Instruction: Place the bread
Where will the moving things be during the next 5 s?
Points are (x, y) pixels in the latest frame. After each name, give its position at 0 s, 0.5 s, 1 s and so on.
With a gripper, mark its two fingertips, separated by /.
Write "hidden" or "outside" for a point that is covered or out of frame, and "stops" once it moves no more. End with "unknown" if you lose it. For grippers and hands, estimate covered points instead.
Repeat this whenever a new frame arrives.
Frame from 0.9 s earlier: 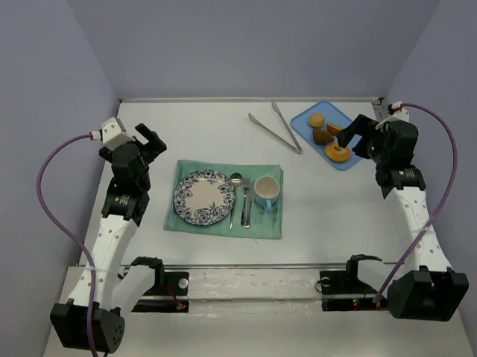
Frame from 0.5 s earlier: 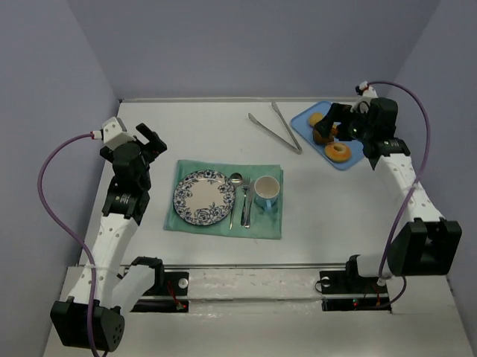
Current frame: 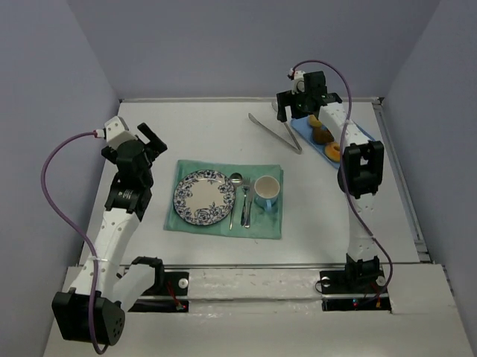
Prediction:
metal tongs: (279, 129) (273, 132) (272, 133) (271, 133) (272, 129) (297, 111) (322, 137) (331, 147) (331, 143) (329, 144) (309, 141)
brown croissant: (322, 136) (322, 136) (322, 136) (322, 136) hidden (322, 136) (322, 136) (322, 136) (322, 136) (323, 136) (300, 128)
robot's right gripper: (278, 118)/(297, 113) (274, 138)/(292, 130) (273, 138)/(291, 130) (268, 140)/(285, 131) (271, 141)/(278, 137) (281, 127)/(282, 127) (325, 153)/(327, 153) (328, 150)/(338, 153) (328, 141)/(343, 145) (321, 148)/(336, 152) (327, 143)/(336, 145)

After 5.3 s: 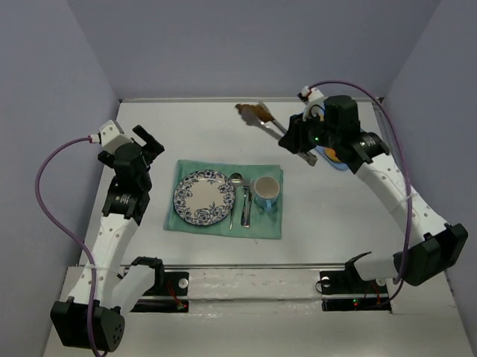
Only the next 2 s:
metal tongs: (274, 132) (225, 192) (227, 191) (226, 154) (278, 120)
brown croissant: (255, 112) (202, 187) (202, 195) stops
robot's right gripper: (282, 140)/(290, 137) (232, 196)/(237, 189) (230, 202)/(239, 189) (232, 161)/(240, 153) (276, 127)/(285, 123)

